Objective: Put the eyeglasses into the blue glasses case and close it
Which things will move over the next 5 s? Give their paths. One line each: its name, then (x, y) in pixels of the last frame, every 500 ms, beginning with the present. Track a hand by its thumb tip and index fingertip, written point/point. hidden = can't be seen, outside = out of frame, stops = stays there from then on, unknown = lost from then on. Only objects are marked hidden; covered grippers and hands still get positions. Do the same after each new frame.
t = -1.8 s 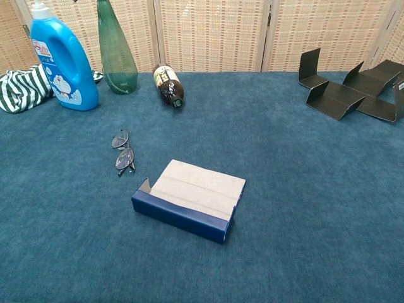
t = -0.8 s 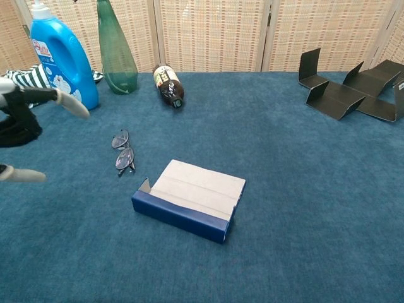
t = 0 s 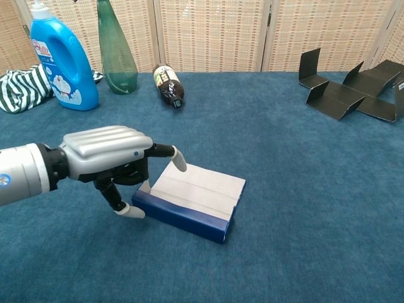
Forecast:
dark-framed eyeglasses: hidden (124, 152) (122, 153) (117, 154) hidden (114, 155) hidden hidden (110, 155) stops
blue folding glasses case: (190, 199) (195, 196) (186, 184) (161, 183) (156, 198) (156, 198) (155, 197) (145, 190) (131, 179) stops
left robot hand: (143, 215)/(184, 170) (157, 209)/(182, 175) (142, 198)/(154, 173) (112, 216)/(126, 191) (137, 235)/(158, 205) (169, 219)/(211, 189) (170, 218)/(214, 191) (162, 206)/(201, 182) (146, 162)/(171, 143) (126, 131)/(136, 120) (113, 143)/(115, 136)

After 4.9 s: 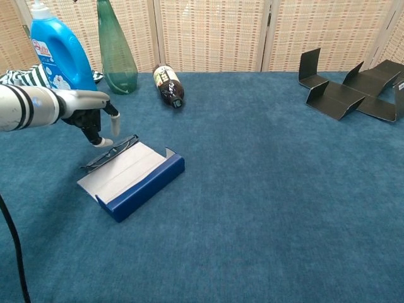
dark-framed eyeglasses: (110, 155) (110, 155) (110, 155) (110, 155) (105, 155) (103, 144) (124, 157) (136, 177) (138, 183) stops
blue folding glasses case: (131, 179) (131, 179) (131, 179) (131, 179) (132, 181) (134, 184) stops
left robot hand: (112, 143)/(116, 134) (119, 145)/(112, 140) (121, 148)/(112, 145) (116, 153)/(110, 149) (111, 153)/(107, 149) (112, 148)/(109, 145) (128, 155)/(126, 151) (134, 174)/(144, 163) (133, 178)/(154, 150) (157, 153)/(143, 150) (151, 155)/(134, 173)

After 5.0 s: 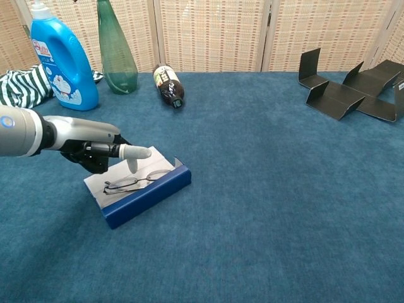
dark-framed eyeglasses: (138, 183) hidden hidden hidden hidden (121, 181) (104, 175) (103, 175) (103, 175) (95, 180) (81, 190)
blue folding glasses case: (136, 186) (137, 187) (142, 190) (142, 190) (141, 190) (103, 186) (86, 189) (85, 189) (85, 189) (78, 196) (66, 210)
left robot hand: (150, 153)/(134, 172) (163, 172)/(144, 189) (165, 163)/(150, 172) (207, 183)/(195, 180) (210, 202)/(195, 188) (166, 173)/(148, 162) (112, 152)/(89, 149) (108, 149)/(90, 146) (123, 150)/(110, 145) (102, 168)/(106, 153) (65, 184)/(100, 151)

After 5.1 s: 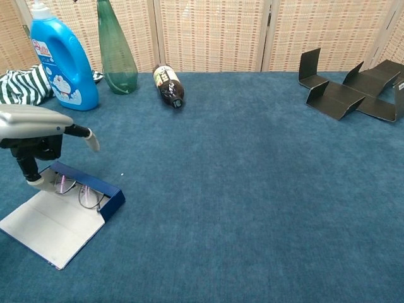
dark-framed eyeglasses: (78, 193) (79, 190) (83, 178) (81, 167) (81, 167) (81, 167) (81, 167) (81, 166) (81, 166) (86, 161) (93, 155)
blue folding glasses case: (62, 213) (65, 211) (77, 196) (81, 182) (81, 182) (81, 182) (81, 182) (81, 182) (81, 181) (85, 172) (91, 158)
left robot hand: (55, 189)/(98, 150) (92, 187)/(124, 150) (98, 169)/(122, 134) (90, 156)/(114, 119) (67, 188)/(105, 142) (59, 215)/(100, 167) (55, 223)/(96, 175) (56, 224)/(94, 176) (56, 222)/(88, 177) (59, 204)/(84, 167) (65, 175)/(82, 150)

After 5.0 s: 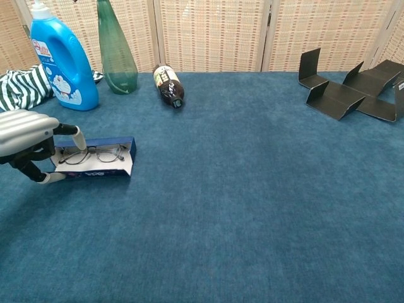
dark-framed eyeglasses: (93, 155) (92, 156) (82, 166) (74, 174) hidden hidden hidden hidden hidden hidden hidden
blue folding glasses case: (92, 158) (89, 160) (76, 167) (69, 168) (71, 155) stops
left robot hand: (65, 176)/(83, 149) (67, 166)/(68, 161) (53, 166)/(53, 163) (45, 151)/(46, 148) (56, 136)/(56, 135) (57, 139)/(70, 127) (53, 149)/(74, 123) (59, 162)/(77, 136) (56, 157)/(71, 127) (40, 144)/(59, 103) outside

